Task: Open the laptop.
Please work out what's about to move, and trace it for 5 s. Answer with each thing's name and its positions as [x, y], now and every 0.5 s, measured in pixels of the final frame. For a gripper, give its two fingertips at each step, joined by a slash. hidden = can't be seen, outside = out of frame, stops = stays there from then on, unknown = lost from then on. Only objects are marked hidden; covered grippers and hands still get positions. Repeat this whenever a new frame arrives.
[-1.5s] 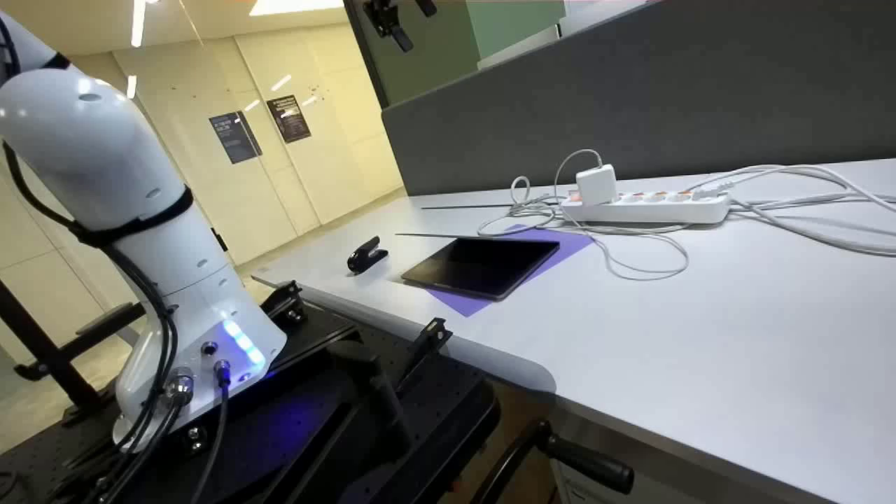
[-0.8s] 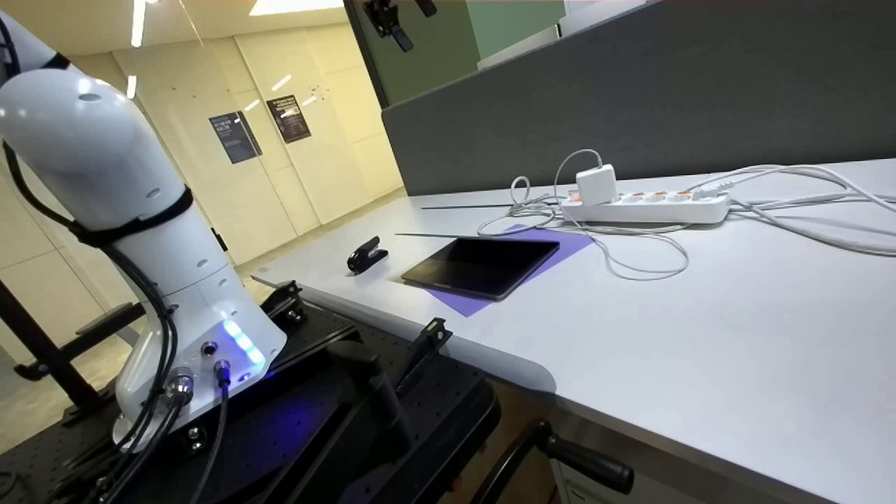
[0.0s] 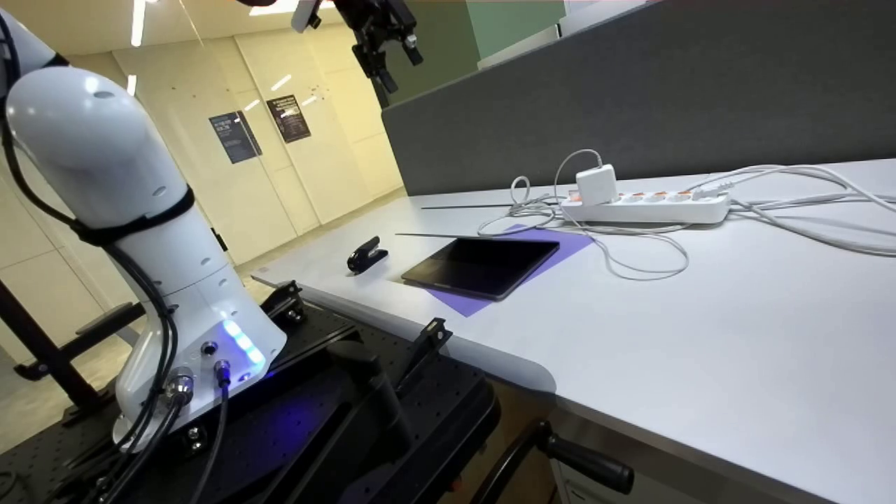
black two-finger gripper: [392, 91]/[419, 63] [383, 134]/[411, 116] [375, 178]/[404, 168] [384, 202]/[416, 196] [387, 203]/[421, 196] [391, 217]/[425, 210] [399, 236]/[432, 231] [410, 243]/[442, 240] [422, 242]/[453, 239] [434, 241]/[464, 238] [443, 235]/[470, 237]

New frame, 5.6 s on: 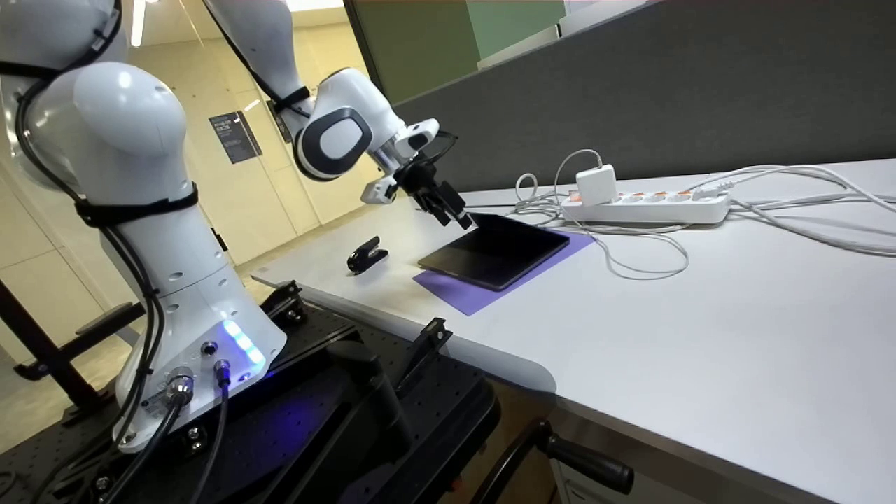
dark gray laptop: [494, 248] [495, 246] [496, 245] [496, 245] [496, 245] [496, 243] [498, 240] [499, 237] [502, 231] [505, 224] [508, 218]
black two-finger gripper: [447, 224]/[472, 230] [448, 219]/[475, 224] [450, 216]/[477, 218] [450, 216]/[478, 217] [451, 217]/[479, 216] [453, 214]/[480, 212] [456, 209]/[484, 205] [460, 203]/[487, 198] [468, 192]/[496, 186] [480, 177]/[510, 170] [491, 163]/[523, 155]

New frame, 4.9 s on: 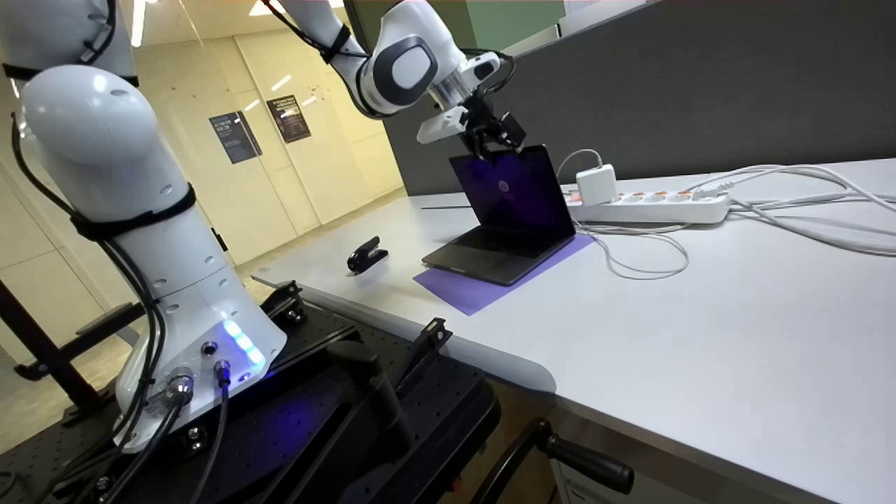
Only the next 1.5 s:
black two-finger gripper: [490, 164]/[522, 157] [495, 155]/[528, 146] [501, 146]/[534, 135] [505, 137]/[539, 125]

